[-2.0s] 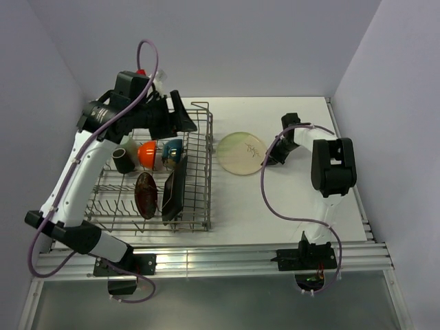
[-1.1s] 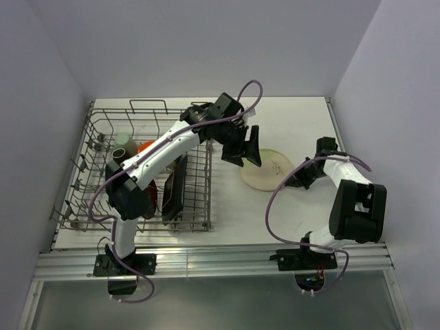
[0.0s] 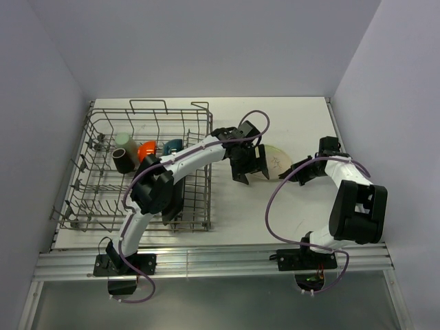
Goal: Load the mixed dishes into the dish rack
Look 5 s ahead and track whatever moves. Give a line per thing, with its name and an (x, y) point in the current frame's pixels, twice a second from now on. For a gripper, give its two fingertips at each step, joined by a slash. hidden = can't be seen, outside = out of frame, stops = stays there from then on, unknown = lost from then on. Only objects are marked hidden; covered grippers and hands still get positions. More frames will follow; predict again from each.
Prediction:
cream and green plate with leaf motif: (269, 162) (269, 160) (269, 159) (269, 158) (271, 157) (272, 157) (272, 157) (274, 155) (275, 150) (273, 147) (270, 144)
wire dish rack: (141, 169) (141, 169) (141, 169) (139, 169) (136, 170) (135, 171) (133, 170) (130, 169) (129, 167) stops
orange bowl: (147, 154) (147, 154) (147, 154) (145, 155) (143, 156) (142, 156) (141, 156) (138, 154) stops
blue bowl: (173, 153) (173, 153) (172, 153) (171, 154) (169, 156) (167, 156) (166, 156) (163, 155) (162, 153) stops
pale green cup: (127, 146) (127, 146) (127, 146) (125, 146) (123, 147) (122, 147) (121, 146) (119, 144) stops
black mug: (123, 161) (123, 161) (123, 161) (121, 161) (118, 162) (118, 162) (116, 161) (113, 160) (112, 158) stops
black square plate: (175, 189) (175, 189) (174, 189) (172, 191) (168, 192) (167, 192) (164, 192) (160, 191) (159, 190) stops
robot's left gripper: (248, 183)/(268, 178) (247, 182)/(265, 174) (252, 179)/(268, 167) (256, 174)/(269, 160) (259, 171)/(268, 159) (256, 172)/(267, 159) (257, 174)/(269, 161) (260, 177)/(269, 166) (268, 162)/(269, 159) (268, 157)/(270, 155) (264, 155)/(266, 153)
robot's right gripper: (280, 176)/(280, 176) (278, 174)/(278, 174) (277, 173)/(277, 173) (276, 173)/(276, 173) (277, 172)/(277, 172) (277, 171)/(277, 171) (276, 170)/(276, 170) (276, 173)/(276, 173) (275, 171)/(275, 171) (280, 147)/(280, 148) (273, 162)/(274, 164)

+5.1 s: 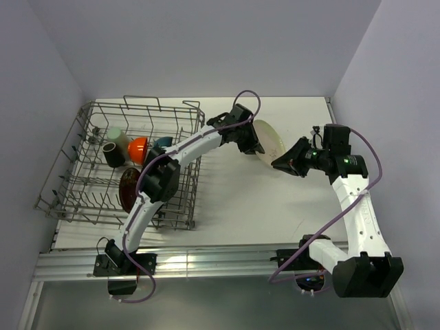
cream and green plate with leaf motif: (269, 143) (273, 125) (247, 88) (194, 97) (135, 120) (86, 142) (93, 155) (116, 159) (126, 165) (135, 170) (139, 182)
wire dish rack: (130, 164) (130, 164) (130, 164) (130, 164) (130, 164) (130, 164) (133, 164) (150, 165) stops
orange bowl: (137, 151) (137, 151) (137, 151) (137, 151) (137, 151) (137, 151) (139, 150) (150, 149) stops
blue bowl: (162, 151) (162, 151) (162, 151) (162, 151) (162, 151) (162, 151) (163, 150) (174, 144) stops
pale green cup: (119, 141) (119, 141) (119, 141) (119, 141) (119, 141) (119, 141) (120, 142) (129, 146) (129, 146) (129, 146) hidden
black mug: (113, 155) (113, 155) (113, 155) (113, 155) (113, 155) (114, 155) (116, 156) (129, 159) hidden hidden hidden
dark red plate: (131, 190) (131, 190) (131, 190) (131, 190) (131, 190) (132, 191) (137, 191) (162, 187) stops
black square plate: (159, 186) (159, 186) (159, 186) (159, 186) (159, 186) (159, 186) (164, 185) (192, 175) stops
robot's left gripper: (261, 153)/(263, 152) (264, 136)/(267, 135) (243, 104)/(245, 102) (163, 83)/(166, 82) (103, 144)/(107, 142) (90, 168)/(94, 166) (95, 176)/(99, 174) (114, 177)/(118, 176) (126, 185)/(130, 184) (128, 188)/(132, 187) (133, 194)/(136, 193)
robot's right gripper: (272, 163)/(274, 165) (267, 161)/(269, 163) (251, 162)/(259, 165) (229, 162)/(243, 167) (199, 169)/(213, 173) (184, 176)/(196, 179) (190, 175)/(190, 175) (217, 154)/(217, 154) stops

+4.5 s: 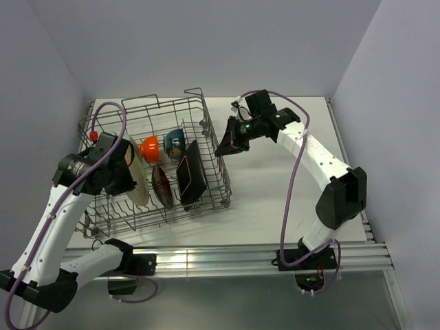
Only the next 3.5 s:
cream and green plate with leaf motif: (135, 171) (140, 183) (143, 189) (133, 190) (122, 190) (114, 189) stops
wire dish rack: (151, 165) (151, 165) (151, 165) (144, 166) (136, 165) (130, 162) stops
orange bowl: (150, 149) (150, 149) (150, 149) (145, 151) (139, 151) (135, 150) stops
blue bowl: (174, 144) (174, 144) (174, 144) (170, 147) (164, 147) (159, 147) stops
pale green cup: (129, 146) hidden hidden (122, 147) (118, 145) (113, 143) (113, 142) hidden
dark red plate: (162, 187) (162, 187) (162, 187) (155, 190) (144, 190) (137, 189) stops
black square plate: (192, 175) (192, 175) (192, 175) (184, 179) (173, 181) (165, 180) stops
robot's left gripper: (128, 188)/(132, 187) (133, 194)/(136, 193) (133, 192)/(156, 184) (112, 177)/(136, 160) (119, 159)/(139, 140) (127, 159)/(145, 141) (144, 150)/(162, 134) (171, 142)/(186, 130)
robot's right gripper: (216, 154)/(216, 154) (216, 155)/(216, 155) (216, 155)/(216, 155) (213, 157)/(213, 157) (194, 164)/(194, 164) (189, 160)/(189, 160) (192, 145)/(206, 161) (232, 173)/(251, 176)

